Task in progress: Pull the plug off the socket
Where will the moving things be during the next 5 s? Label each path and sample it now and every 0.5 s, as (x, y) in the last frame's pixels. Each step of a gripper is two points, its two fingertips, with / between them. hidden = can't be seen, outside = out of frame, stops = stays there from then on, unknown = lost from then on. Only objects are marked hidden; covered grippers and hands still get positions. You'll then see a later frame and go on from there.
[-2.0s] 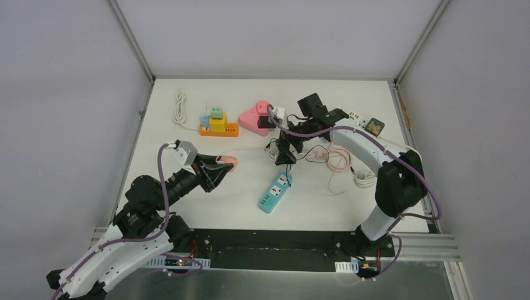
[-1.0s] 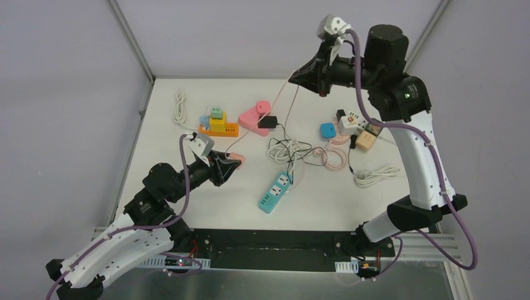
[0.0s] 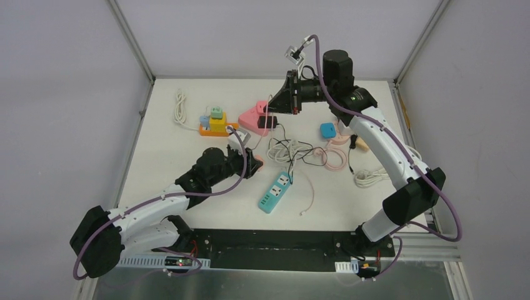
salmon charger plug: (258, 162) (259, 164) (262, 164) (252, 164) (232, 163) (209, 144) (194, 126) (191, 126) (196, 138) (201, 150) (208, 155)
thin pink charger cable: (283, 155) (282, 155) (285, 158) (279, 162) (266, 166) (255, 170) (245, 164) (244, 166) (230, 149) (215, 131) (210, 126)
robot's left gripper: (261, 157)/(264, 159) (261, 160)/(264, 162) (269, 161)/(272, 163) (250, 155)/(253, 156) (231, 157)/(235, 158) (210, 135)/(213, 137) (194, 118)/(198, 121) (191, 118)/(195, 120) (201, 133)/(205, 135) (203, 146)/(207, 147) (210, 151)/(213, 153)
robot's right gripper: (264, 109)/(264, 109) (260, 108)/(260, 108) (254, 116)/(254, 116) (264, 136)/(273, 123) (269, 158)/(275, 146) (262, 173)/(267, 161) (261, 177)/(265, 167) (264, 175)/(266, 171) (262, 167)/(262, 167) (232, 111)/(232, 111) (224, 138)/(224, 138)

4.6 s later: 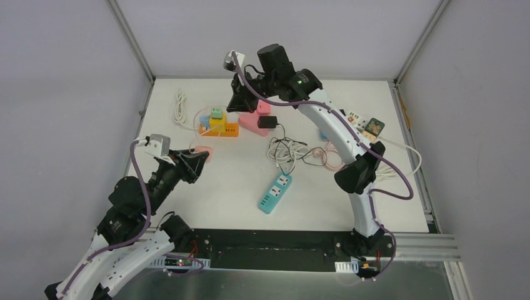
salmon charger plug: (203, 153) (210, 156) (218, 158) (226, 157) (203, 154) (176, 152) hidden hidden hidden hidden hidden
thin pink charger cable: (211, 126) (210, 126) (208, 126) (204, 122) (199, 134) (176, 146) (162, 147) (167, 155) (170, 160) stops
robot's left gripper: (204, 146)/(208, 148) (209, 151)/(213, 153) (216, 156)/(220, 158) (227, 153)/(230, 154) (216, 148)/(219, 148) (175, 144)/(179, 143) (164, 157)/(167, 154) (165, 172)/(166, 168) (160, 180)/(167, 163) (158, 175)/(166, 154) (170, 169)/(180, 149)
robot's right gripper: (228, 110)/(228, 110) (229, 145)/(229, 145) (218, 129)/(218, 129) (212, 93)/(212, 93) (212, 118)/(212, 118) (179, 128)/(179, 128) (179, 138)/(179, 138) (173, 154)/(181, 147) (190, 150)/(197, 134) (230, 162)/(231, 141) (288, 164)/(292, 143)

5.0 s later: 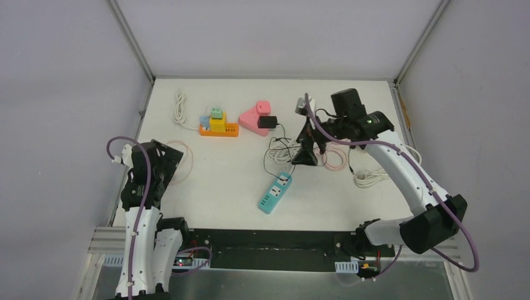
robot's left gripper: (171, 168)/(182, 149) (198, 155)/(207, 143) (236, 152)/(246, 148) (256, 161)/(269, 166) (253, 164)/(268, 169) (251, 165)/(266, 170) (260, 169)/(276, 178) (263, 167)/(281, 173) (268, 162)/(282, 165) (288, 162)/(294, 163) (298, 168)/(307, 172)
robot's right gripper: (291, 162)/(296, 142) (302, 161)/(307, 143) (305, 159)/(311, 140) (308, 156)/(315, 138) stops

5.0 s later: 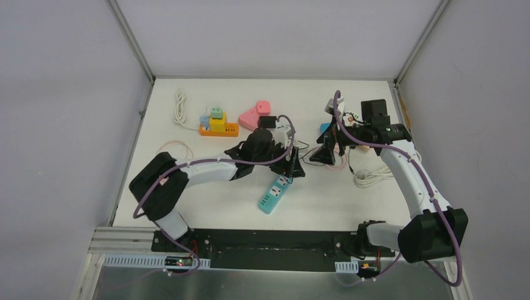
teal power strip: (275, 193) (275, 193) (275, 193) (275, 193) (274, 192) (268, 174) (278, 138) (300, 96) (297, 87) (292, 74) (295, 89)
robot's left gripper: (297, 167)/(307, 172) (271, 168)/(283, 177) (260, 182)/(274, 191) (272, 185)/(287, 195) (274, 188)/(285, 197) (272, 181)/(279, 186) (276, 129)/(284, 133) (303, 88)/(310, 93) (300, 79)/(307, 81) (293, 67)/(300, 67) (297, 83)/(303, 82)
robot's right gripper: (310, 158)/(317, 141) (310, 158)/(317, 141) (310, 158)/(317, 142) (310, 158)/(317, 142) (310, 158)/(317, 142) (310, 158)/(317, 142) (314, 157)/(322, 140) (316, 154)/(327, 137) (321, 149)/(335, 133) (325, 141)/(343, 129) (327, 135)/(346, 125)

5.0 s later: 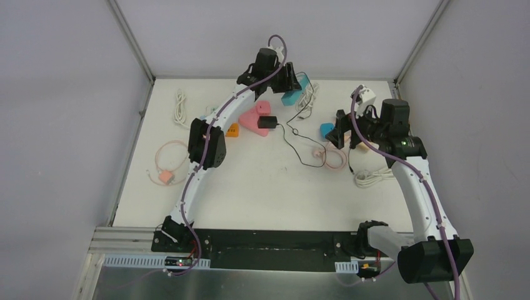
teal power strip: (296, 90) (304, 98) (306, 113) stops
robot's left gripper: (298, 85)/(304, 84) (306, 94)/(312, 94) (306, 104)/(315, 104) (292, 103)/(305, 106) (256, 121)/(271, 127) (247, 135)/(265, 143) (250, 97)/(271, 108) (255, 75)/(276, 87) (245, 82)/(266, 93) stops
robot's right gripper: (327, 135)/(346, 125) (327, 136)/(346, 126) (327, 135)/(347, 126) (326, 138)/(345, 128) (321, 146)/(336, 133) (319, 159)/(330, 142) (323, 161)/(333, 145) (324, 157)/(333, 141) (310, 147)/(317, 131) stops

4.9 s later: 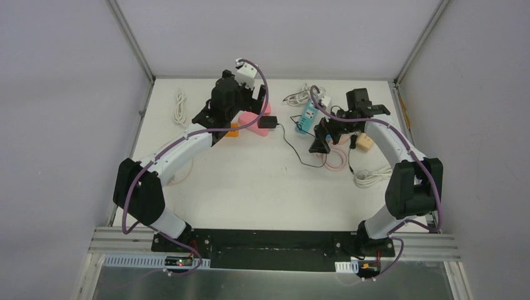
pink triangular socket: (256, 119) (256, 119) (256, 119) (256, 119) (256, 119) (256, 119) (256, 119) (256, 119) (256, 120) (257, 123) (266, 142)
black adapter plug: (267, 122) (267, 122) (267, 122) (267, 122) (267, 122) (267, 122) (267, 122) (267, 122) (267, 122) (267, 127) (276, 144)
robot's left gripper: (244, 83)/(265, 93) (243, 84)/(264, 94) (243, 83)/(264, 93) (242, 83)/(263, 93) (239, 82)/(261, 92) (236, 83)/(258, 92) (233, 82)/(255, 91) (221, 80)/(245, 87) (218, 80)/(242, 86) (216, 81)/(241, 86) (213, 80)/(238, 85)
robot's right gripper: (310, 150)/(317, 135) (310, 150)/(317, 135) (309, 151)/(317, 137) (308, 151)/(316, 137) (305, 153)/(312, 139) (296, 148)/(303, 134) (276, 132)/(282, 118) (268, 128)/(273, 114) (265, 132)/(267, 119) (266, 129)/(267, 125) (277, 150)/(278, 145)

